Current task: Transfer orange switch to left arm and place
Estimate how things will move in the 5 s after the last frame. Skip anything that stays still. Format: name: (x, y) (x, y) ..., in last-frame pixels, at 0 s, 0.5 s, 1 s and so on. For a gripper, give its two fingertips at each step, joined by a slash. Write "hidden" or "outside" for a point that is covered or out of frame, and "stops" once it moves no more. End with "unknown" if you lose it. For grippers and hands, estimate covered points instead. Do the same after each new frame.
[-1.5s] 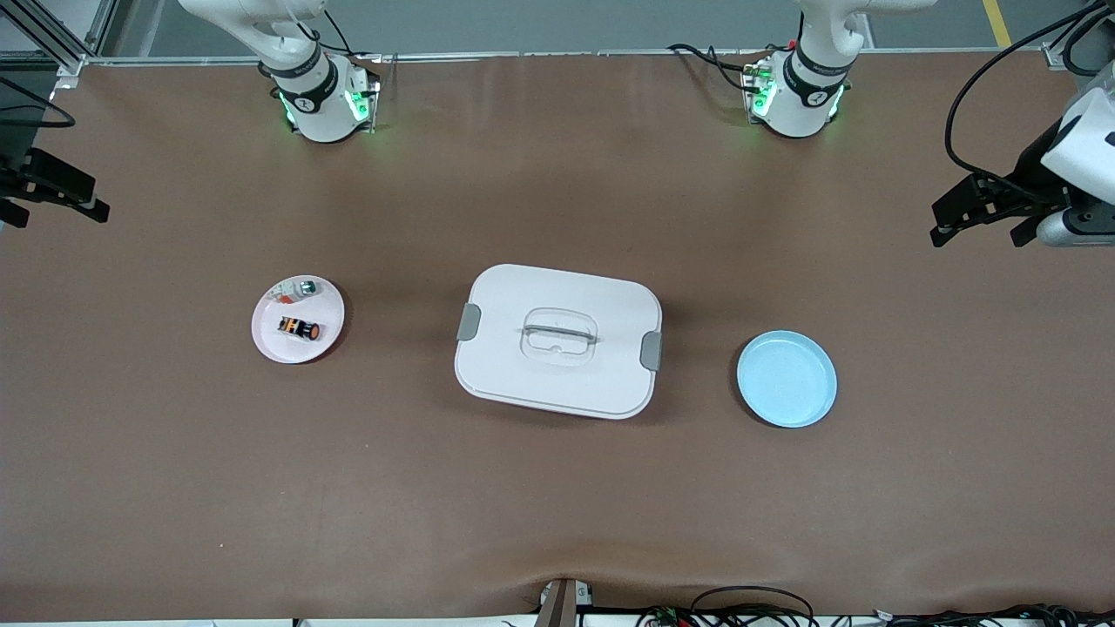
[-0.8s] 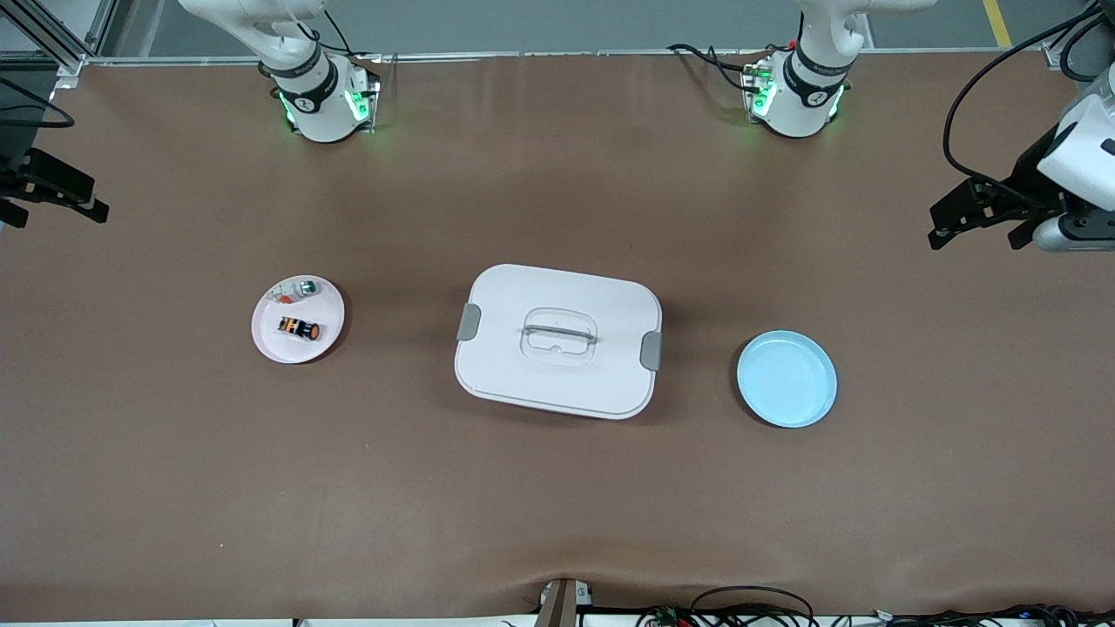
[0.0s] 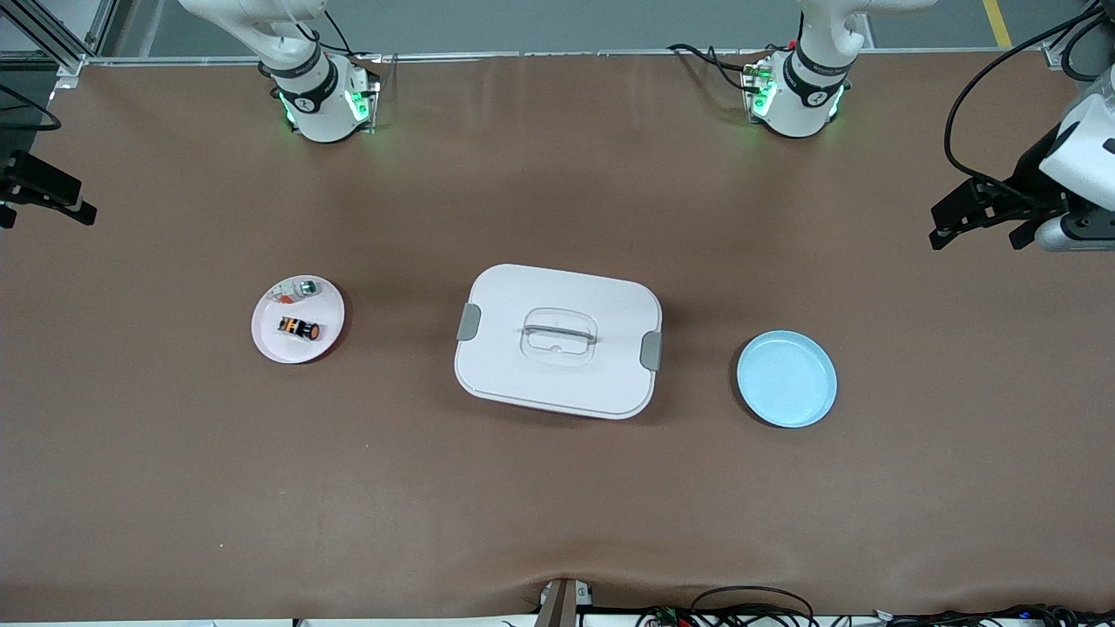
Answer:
robot's left gripper: (935, 245)/(1008, 244) (933, 244)/(1007, 244) (934, 244)/(1007, 244) (935, 245)/(1008, 244) (935, 245)/(1008, 244) (935, 245)/(1008, 245) (934, 245)/(1008, 245) (934, 245)/(1008, 245) (932, 244)/(1006, 245) (932, 243)/(1007, 244) (914, 235)/(990, 239)
robot's right gripper: (16, 221)/(91, 218) (7, 221)/(81, 220) (43, 254)/(112, 253) (140, 288)/(193, 296) (206, 296)/(251, 305) (235, 300)/(277, 310) (253, 318)/(294, 327) (268, 326)/(308, 335) (272, 325)/(312, 334) stops

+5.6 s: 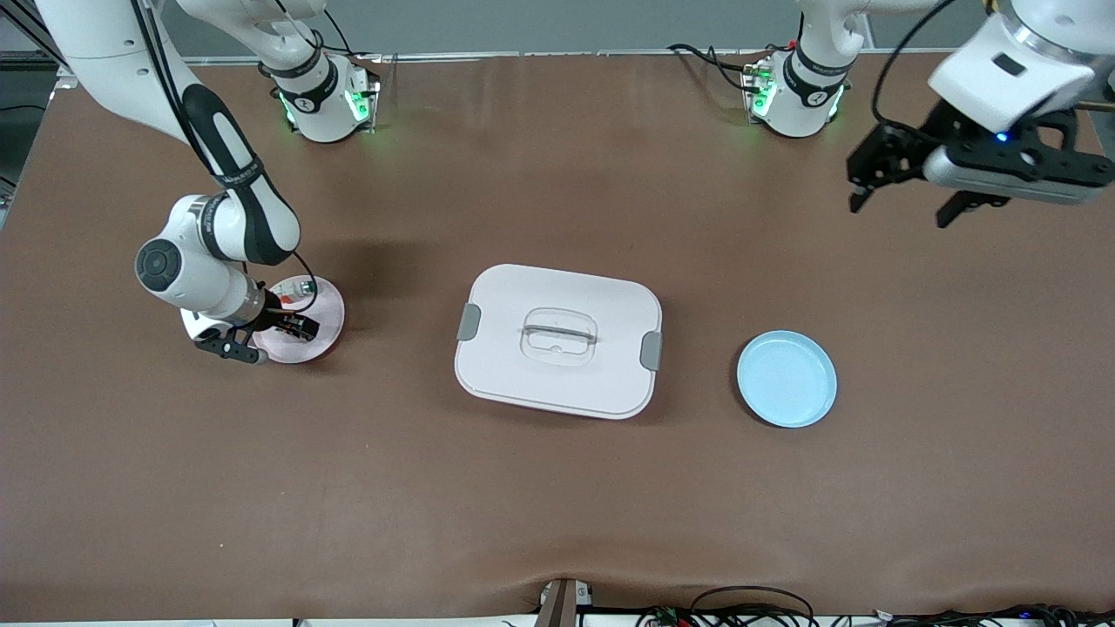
orange and black switch: (300, 327) (314, 326) (354, 320) (401, 303) (441, 289) (468, 287) (492, 289) (505, 295) (510, 299) stops
robot's left gripper: (855, 209)/(934, 223) (780, 166)/(844, 196) (684, 212)/(728, 244) (569, 246)/(613, 275) (503, 265)/(547, 290) (488, 276)/(525, 298) (482, 274)/(519, 296) (486, 283)/(523, 303) (489, 290)/(508, 302) stops
robot's right gripper: (282, 324)/(311, 332) (289, 316)/(317, 331) (346, 303)/(371, 329) (397, 288)/(413, 324) (448, 273)/(457, 315) (473, 271)/(479, 315) (501, 271)/(505, 316) (514, 283)/(515, 330) (517, 286)/(518, 333) (518, 287)/(520, 334) (509, 284)/(511, 346)

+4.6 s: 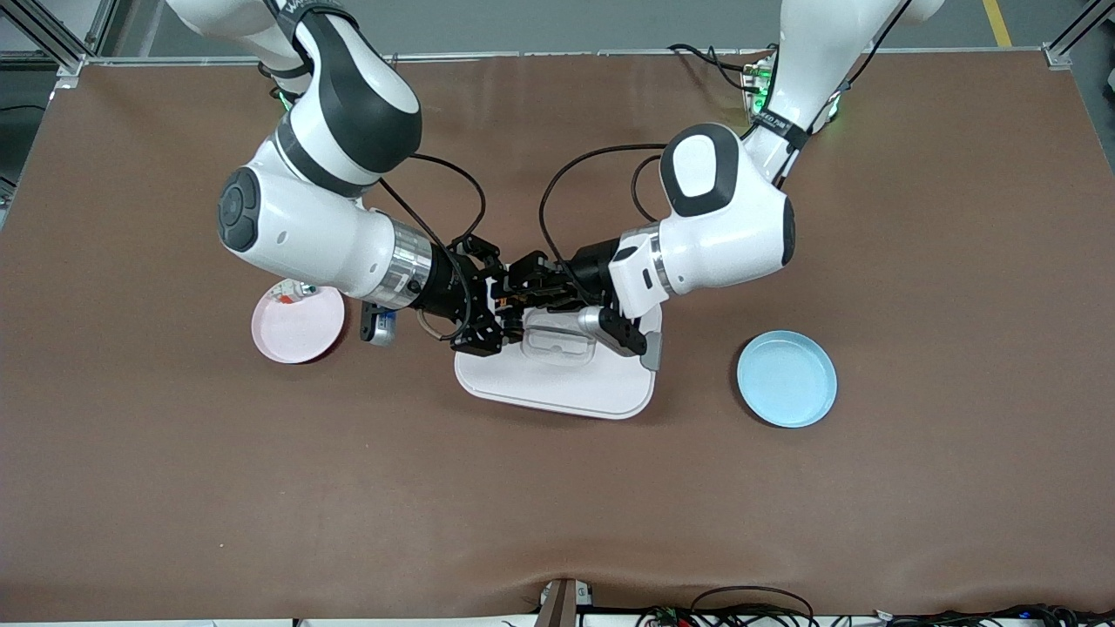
orange and black switch: (512, 301) (515, 303) (521, 303) (556, 285) (592, 265) (627, 237) (662, 206) (722, 204) (784, 211) (826, 213) (857, 210)
robot's left gripper: (491, 292)/(508, 302) (491, 292)/(508, 302) (503, 277)/(519, 289) (541, 257)/(558, 272) (579, 235)/(597, 251) (607, 211)/(626, 228) (642, 175)/(664, 193) (695, 177)/(719, 194) (759, 188)/(786, 199) (800, 197)/(828, 200) (822, 197)/(848, 190)
robot's right gripper: (517, 285)/(518, 338) (504, 285)/(508, 346) (432, 285)/(451, 341) (330, 282)/(365, 327) (216, 280)/(262, 310) (149, 277)/(208, 292) (126, 274)/(189, 284) (117, 273)/(181, 280) (109, 272)/(173, 280) (74, 248)/(143, 256) (49, 247)/(123, 255)

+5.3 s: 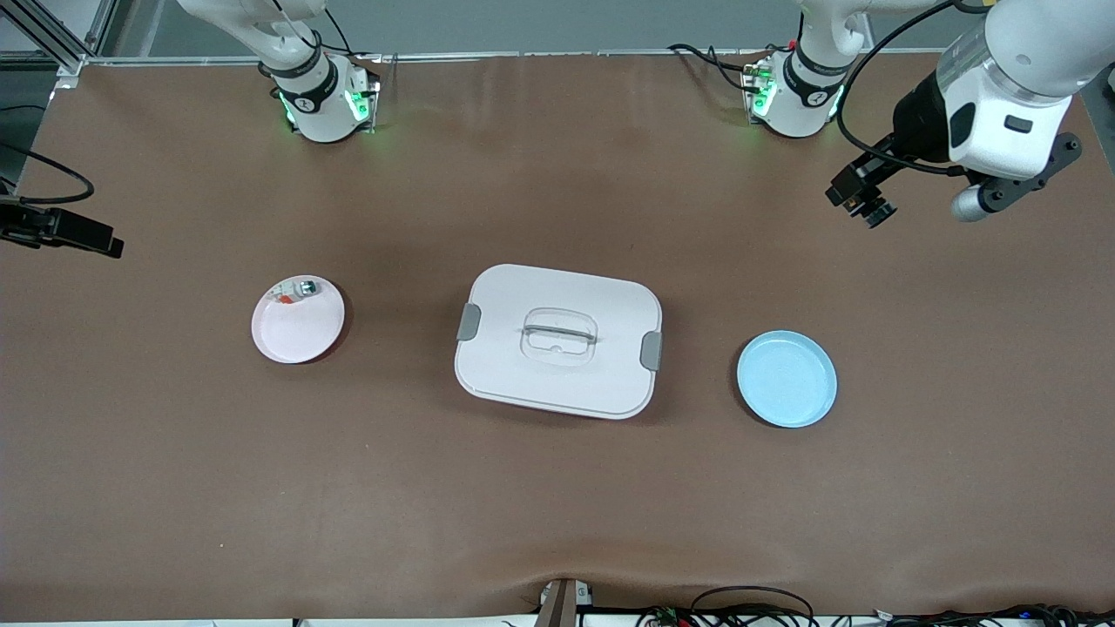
orange and black switch: (873, 207) (910, 216) (906, 263) (890, 302) (872, 328) (859, 344) (847, 353) (831, 367) (816, 376) (799, 380) (793, 380)
robot's left gripper: (833, 199)/(855, 185) (878, 220)/(893, 197) (884, 269)/(892, 243) (870, 308)/(875, 281) (853, 333)/(855, 307) (843, 350)/(843, 325) (829, 357)/(829, 333) (818, 375)/(817, 352) (803, 385)/(802, 363) (786, 389)/(786, 368) (781, 390)/(781, 369)
robot's right gripper: (43, 240)/(118, 249) (45, 233)/(120, 241) (46, 232)/(121, 240) (52, 226)/(125, 233) (59, 226)/(131, 232) (66, 222)/(135, 227) (64, 220)/(133, 224) (45, 221)/(118, 223) (39, 221)/(115, 224) (47, 211)/(115, 220) (46, 211)/(115, 219)

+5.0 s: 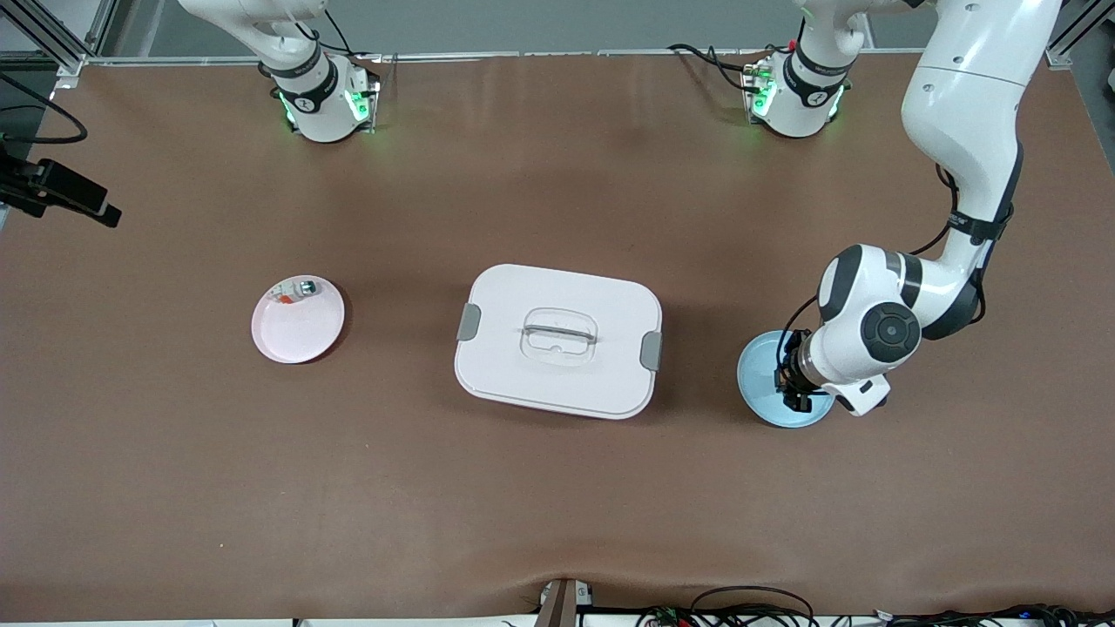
robot's left gripper: (781, 390)/(782, 369) (778, 391)/(779, 371) (776, 390)/(777, 371) (776, 390)/(777, 370) (777, 390)/(777, 370) (782, 410)/(781, 365) (784, 411)/(782, 365) (787, 412)/(786, 366) (793, 418)/(803, 374) (785, 412)/(815, 380) (786, 403)/(826, 383)

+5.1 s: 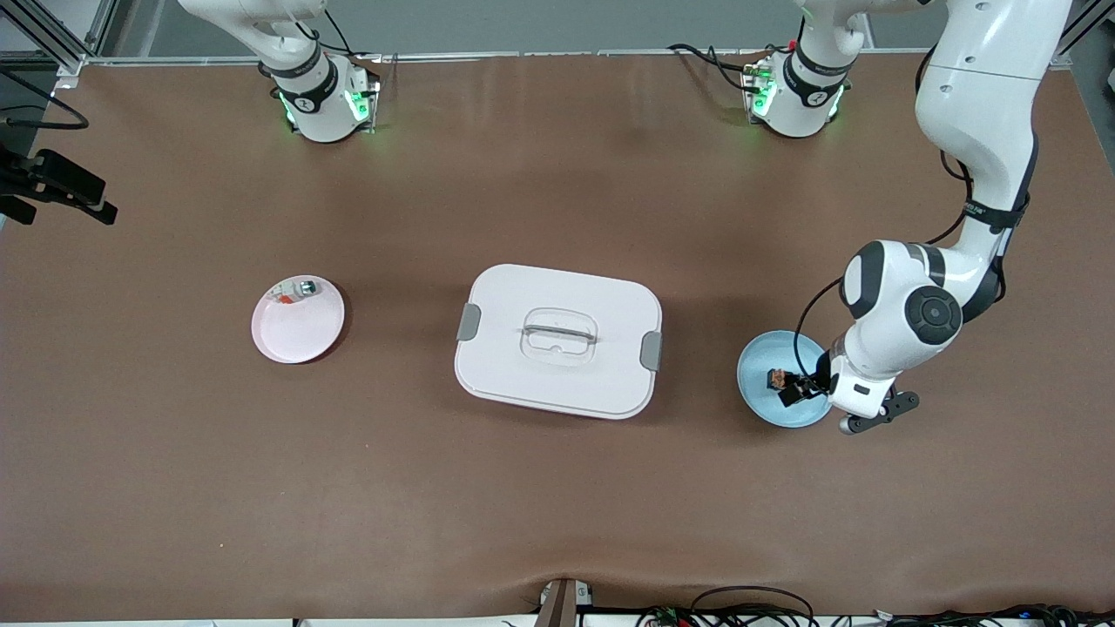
robot's left gripper: (787, 402)/(827, 384) (795, 393)/(840, 385) (806, 392)/(854, 388) (819, 395)/(868, 391) (825, 396)/(875, 392) (837, 389)/(889, 384) (854, 366)/(909, 362) (869, 329)/(928, 326) (894, 293)/(957, 291) (909, 269)/(974, 268) (929, 244)/(999, 243)

